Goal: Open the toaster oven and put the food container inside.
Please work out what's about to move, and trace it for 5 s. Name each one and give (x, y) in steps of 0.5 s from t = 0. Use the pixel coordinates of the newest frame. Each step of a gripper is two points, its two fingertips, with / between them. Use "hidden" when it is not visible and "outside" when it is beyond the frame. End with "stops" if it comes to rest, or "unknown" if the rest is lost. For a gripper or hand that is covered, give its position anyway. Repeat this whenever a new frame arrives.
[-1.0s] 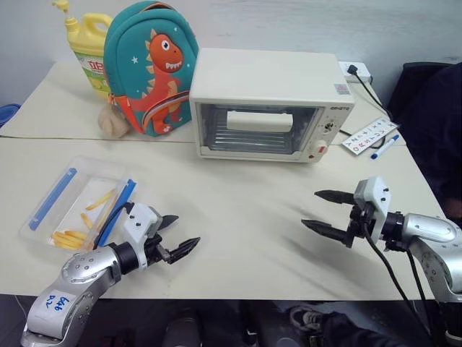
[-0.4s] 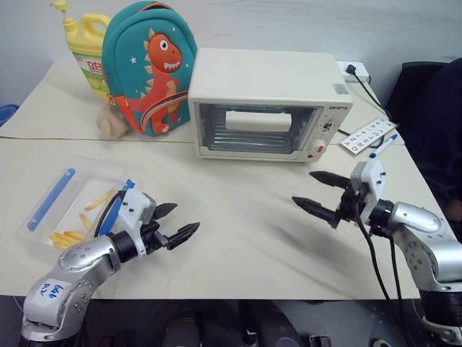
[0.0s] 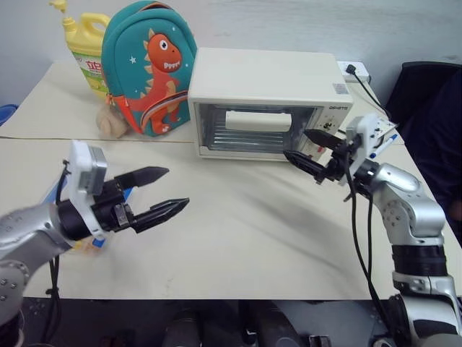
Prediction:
clear food container with blue clips and fries: (78, 205) (78, 205) (78, 205) (78, 205) (78, 205) (78, 205) (78, 205) (80, 204) (87, 202) (124, 197) (202, 173)
glass toaster oven door with white handle: (255, 131) (254, 134) (254, 150) (252, 161) (250, 185) stops
left gripper: (170, 170)/(190, 200) (166, 147)/(187, 177) (195, 106)/(197, 110) (211, 147)/(212, 153) (200, 186)/(203, 191) (154, 198)/(166, 209) (51, 242)/(82, 246) (60, 227)/(59, 237) (67, 220)/(64, 228) (90, 198)/(87, 204) (168, 152)/(165, 158)
right gripper: (303, 132)/(283, 152) (277, 134)/(256, 158) (275, 163)/(254, 189) (286, 169)/(270, 197) (322, 177)/(307, 212) (280, 166)/(277, 206) (253, 168)/(259, 205) (251, 171)/(256, 209) (259, 168)/(259, 204) (276, 166)/(270, 200) (309, 165)/(293, 196)

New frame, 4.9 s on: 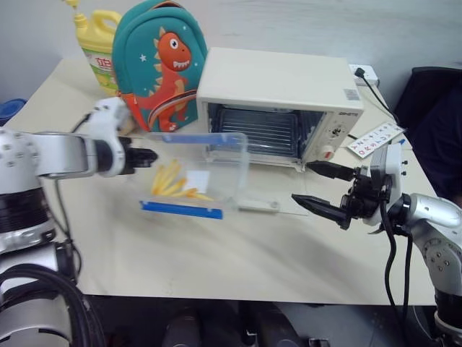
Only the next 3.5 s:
clear food container with blue clips and fries: (192, 173) (244, 171) (244, 171) (252, 153) (260, 135) (258, 127) (253, 127) (253, 127)
glass toaster oven door with white handle: (250, 185) (250, 185) (250, 185) (250, 185) (250, 185) (250, 185) (250, 185) (253, 153)
left gripper: (157, 154)/(154, 160) (212, 145)/(209, 150) (214, 101)/(214, 108) (222, 127)/(221, 132) (230, 153)/(229, 157) (233, 142)/(234, 146) (186, 117)/(195, 149) (165, 97)/(179, 136)
right gripper: (305, 165)/(291, 196) (321, 168)/(301, 198) (305, 178)/(291, 203) (289, 170)/(283, 184) (274, 161)/(276, 166) (284, 155)/(286, 159) (305, 186)/(307, 190) (315, 157)/(305, 167)

